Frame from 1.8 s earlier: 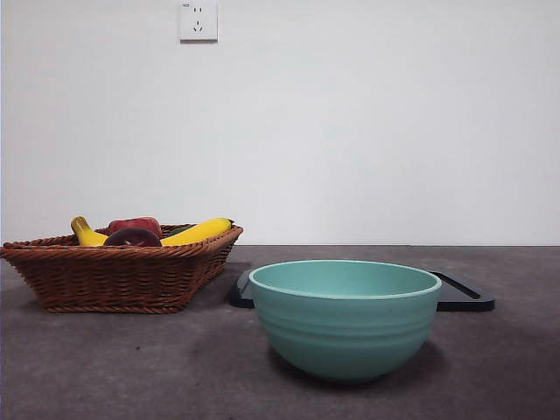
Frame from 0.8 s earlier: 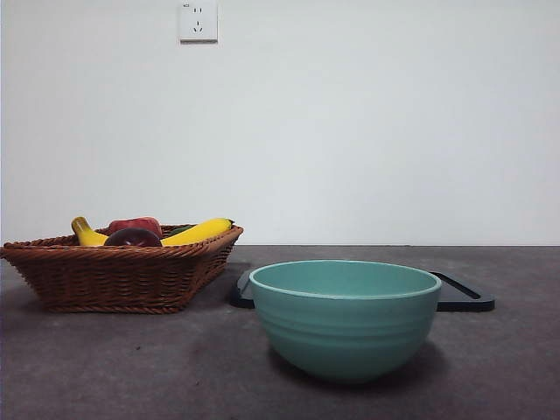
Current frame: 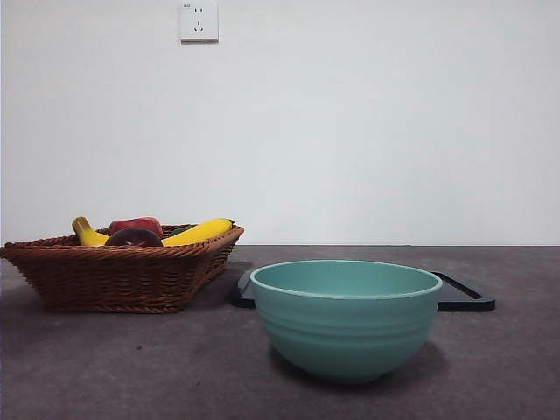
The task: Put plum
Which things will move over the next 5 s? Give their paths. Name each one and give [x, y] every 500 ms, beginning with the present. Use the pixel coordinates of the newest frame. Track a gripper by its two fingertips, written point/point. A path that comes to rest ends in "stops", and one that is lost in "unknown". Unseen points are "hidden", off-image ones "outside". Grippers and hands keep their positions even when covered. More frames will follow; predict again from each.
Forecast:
dark red plum: [133, 255] [133, 255] [133, 255] [133, 255] [132, 255] [128, 251] [161, 178] [250, 145] [329, 242] [332, 305] [341, 305]
left gripper: outside outside outside [73, 167]/[137, 147] [101, 242]/[160, 236] [103, 253]/[158, 251] [133, 181]/[189, 173] [217, 148]/[278, 135] [294, 240]/[362, 236] [302, 301]/[370, 301] [306, 257]/[384, 252]

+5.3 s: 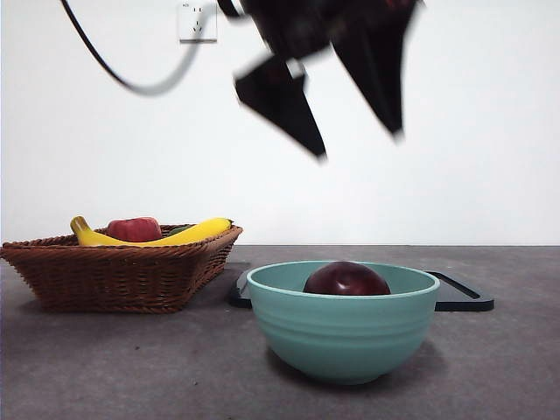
dark red plum: [347, 305] [347, 305] [347, 305] [347, 305] [347, 305] [347, 305] [348, 294] [346, 256] [345, 227] [349, 256] [347, 256]
teal bowl: [345, 321] [345, 321] [345, 321] [345, 321] [345, 321] [345, 321] [344, 308] [341, 267] [339, 234] [343, 264] [342, 265]
left gripper: [323, 158]/[397, 136] outside [81, 104]/[127, 8] [81, 104]/[127, 8] [84, 103]/[128, 7] stops
right gripper: outside outside outside outside [416, 207]/[472, 240] [390, 274]/[430, 288] [389, 280]/[408, 286] [384, 248]/[393, 251] [378, 222]/[385, 225] [383, 230]/[395, 234] [403, 140]/[434, 152]

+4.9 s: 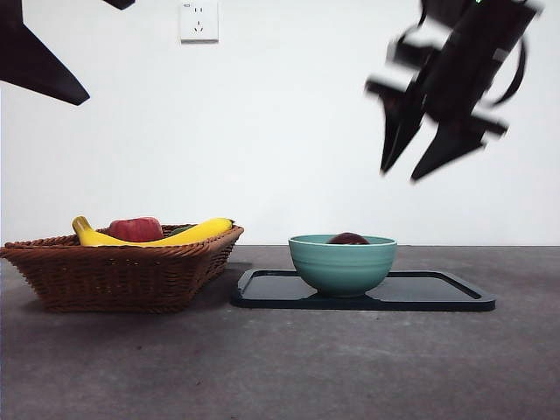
dark red plum: [347, 256] [347, 256] [347, 256] [347, 256] [347, 256] [347, 256] [347, 256] [347, 256] [346, 256] [341, 255] [346, 164]
left gripper: [85, 102]/[130, 6] [86, 101]/[131, 5] [86, 101]/[131, 5] [86, 101]/[131, 5] [150, 49]/[197, 0] [277, 82]/[332, 33] [306, 185]/[360, 163] [320, 232]/[375, 222] [323, 252]/[375, 247] [321, 255]/[365, 251] [325, 160]/[375, 157]
right gripper: [383, 172]/[413, 180] [453, 60]/[486, 80] [496, 67]/[526, 98] [497, 68]/[528, 100] [497, 68]/[528, 100] [497, 67]/[528, 100] [504, 71]/[535, 105] stops

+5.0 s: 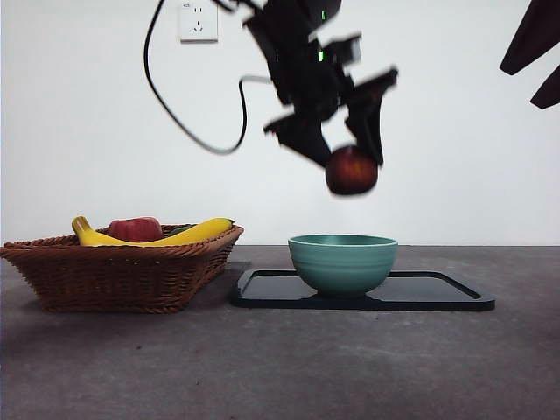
dark red plum: [351, 171] [244, 10] [155, 23] [128, 153] [141, 240] [144, 255] stops
left gripper: [330, 167]/[380, 165] [222, 10]/[270, 0] [129, 15]/[188, 12] [105, 146]/[162, 148] [121, 232]/[174, 236] [125, 248]/[179, 250] [129, 205]/[179, 199] [90, 79]/[141, 44] [36, 43]/[74, 8] [23, 34]/[57, 0] [23, 33]/[58, 0]
right gripper: [505, 72]/[536, 106] [505, 72]/[535, 106] [501, 70]/[532, 103] [500, 69]/[531, 102] [499, 68]/[530, 102] [493, 64]/[524, 97] [493, 64]/[523, 97] [493, 64]/[523, 97] [493, 64]/[523, 97] [484, 59]/[516, 91] [421, 107]/[460, 131]

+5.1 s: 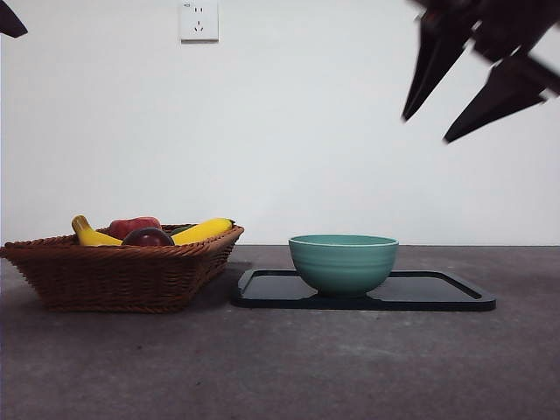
teal bowl: [343, 265] [343, 265] [350, 247] [374, 124] [380, 117] [364, 265] [357, 317] stops
left gripper: [24, 33]/[58, 0] [24, 33]/[58, 0] [24, 33]/[58, 0] [23, 34]/[57, 0] [23, 34]/[57, 0] [23, 34]/[57, 0] [22, 34]/[56, 0] [22, 34]/[56, 0] [20, 35]/[55, 0] [17, 36]/[52, 0] [19, 15]/[54, 0]
right gripper: [405, 120]/[446, 142] [377, 221]/[416, 236] [391, 233]/[398, 236] [421, 108]/[429, 112] [433, 98]/[444, 103] [409, 242]/[421, 246] [400, 287]/[419, 290] [398, 178]/[437, 192] [438, 21]/[475, 52] [473, 0]/[508, 31] [482, 2]/[500, 18]

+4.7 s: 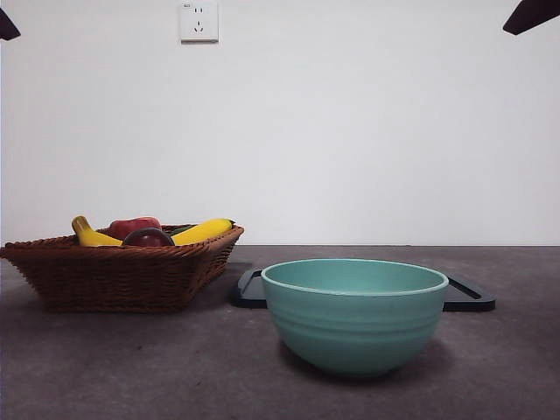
left gripper: [17, 36]/[52, 0] [21, 2]/[56, 0] [21, 1]/[56, 0] [21, 0]/[56, 0] outside outside outside outside outside outside outside
right gripper: [473, 0]/[508, 31] [488, 3]/[495, 10] stops

